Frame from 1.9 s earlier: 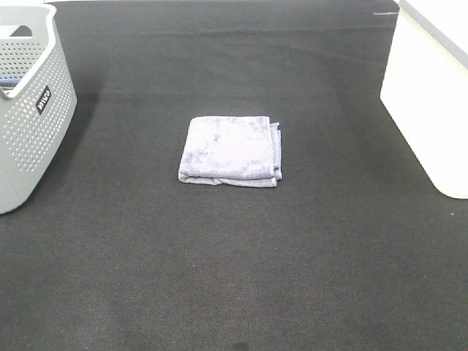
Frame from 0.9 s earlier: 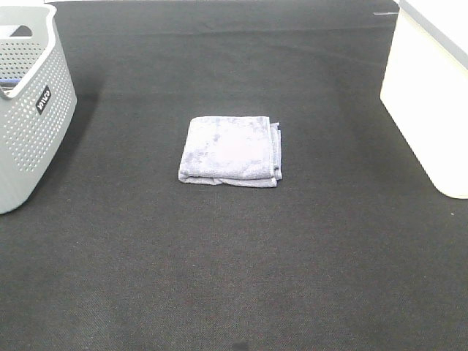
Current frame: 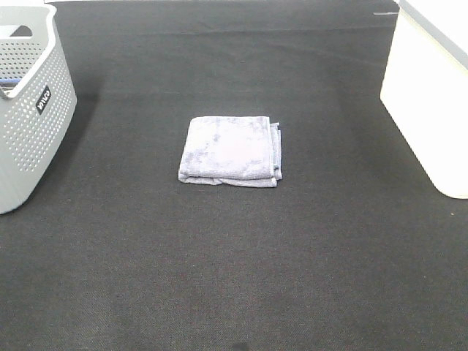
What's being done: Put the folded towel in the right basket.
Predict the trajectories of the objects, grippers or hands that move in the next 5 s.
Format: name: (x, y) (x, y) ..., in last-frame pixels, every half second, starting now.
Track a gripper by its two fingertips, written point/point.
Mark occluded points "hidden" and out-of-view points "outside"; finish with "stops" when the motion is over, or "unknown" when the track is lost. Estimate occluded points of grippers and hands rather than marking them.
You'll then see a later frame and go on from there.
black robot gripper: outside outside outside outside outside outside outside outside (277, 105)/(317, 112) (264, 133)/(299, 146) (254, 149)/(285, 158)

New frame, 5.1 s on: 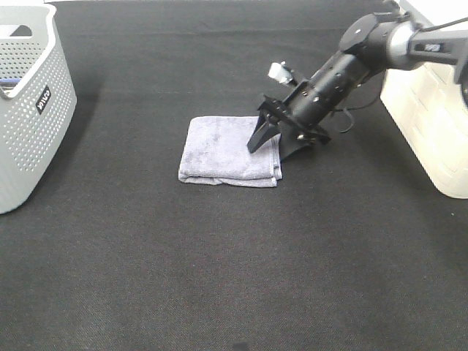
folded lavender towel: (230, 151) (239, 139) (263, 113) hidden hidden hidden hidden hidden hidden hidden hidden
black robot gripper: (251, 152)/(281, 159) (258, 133)/(263, 133) (263, 85)/(266, 86) outside outside outside outside outside outside outside outside

